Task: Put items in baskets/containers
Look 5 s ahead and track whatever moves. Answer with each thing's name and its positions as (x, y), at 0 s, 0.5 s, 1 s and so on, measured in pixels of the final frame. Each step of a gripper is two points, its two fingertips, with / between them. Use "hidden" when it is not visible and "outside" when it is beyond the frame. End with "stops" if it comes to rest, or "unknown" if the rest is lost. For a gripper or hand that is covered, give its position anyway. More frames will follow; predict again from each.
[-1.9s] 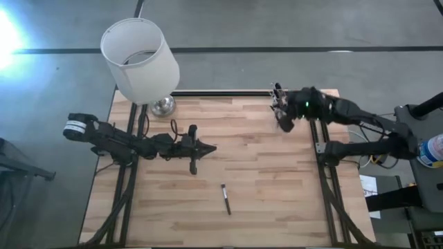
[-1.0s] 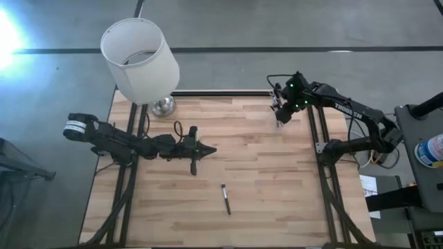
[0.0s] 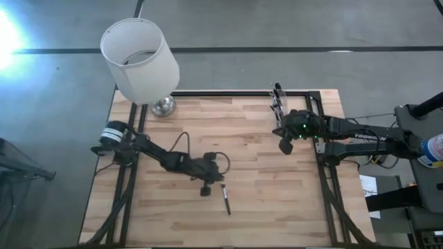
black and silver makeup brush: (226, 199) (227, 202) (228, 205) (229, 208) (229, 208) (229, 208) (235, 199) (242, 190) (245, 179) (247, 170) (249, 164)
robot's left gripper: (224, 178)/(224, 180) (223, 186)/(222, 188) (225, 188)/(224, 191) (224, 193)/(224, 193) (226, 195)/(225, 198) (226, 193)/(224, 198) (228, 197)/(228, 197) (232, 178)/(232, 178) (235, 165)/(235, 165) (237, 161)/(237, 161) (238, 159)/(238, 159)
robot's right gripper: (273, 132)/(273, 132) (272, 135)/(272, 135) (271, 134)/(271, 134) (271, 135)/(271, 134) (271, 136)/(271, 136) (271, 136)/(271, 136) (271, 135)/(271, 135) (264, 143)/(264, 143) (263, 154)/(263, 150) (247, 164)/(247, 156) (238, 166)/(238, 160)

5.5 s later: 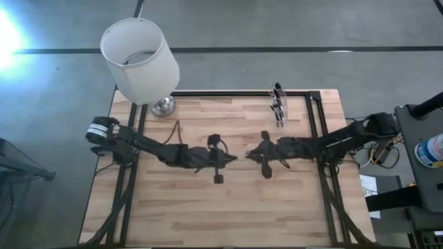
black and silver makeup brush: (251, 157) (276, 113) (277, 112) (277, 114) stops
robot's left gripper: (237, 157)/(237, 157) (214, 140)/(214, 140) (202, 136)/(202, 136) (192, 135)/(192, 135) (183, 134)/(183, 134) (174, 135)/(174, 135) (173, 134)/(173, 134) (171, 127)/(171, 127) stops
robot's right gripper: (244, 157)/(244, 156) (270, 113)/(271, 112) (276, 103)/(277, 102) (276, 107)/(277, 105) (276, 106)/(279, 103) (279, 116)/(279, 116) (286, 127)/(286, 127) (287, 120)/(287, 120) (282, 134)/(282, 133) (281, 128)/(281, 128) (281, 126)/(281, 126)

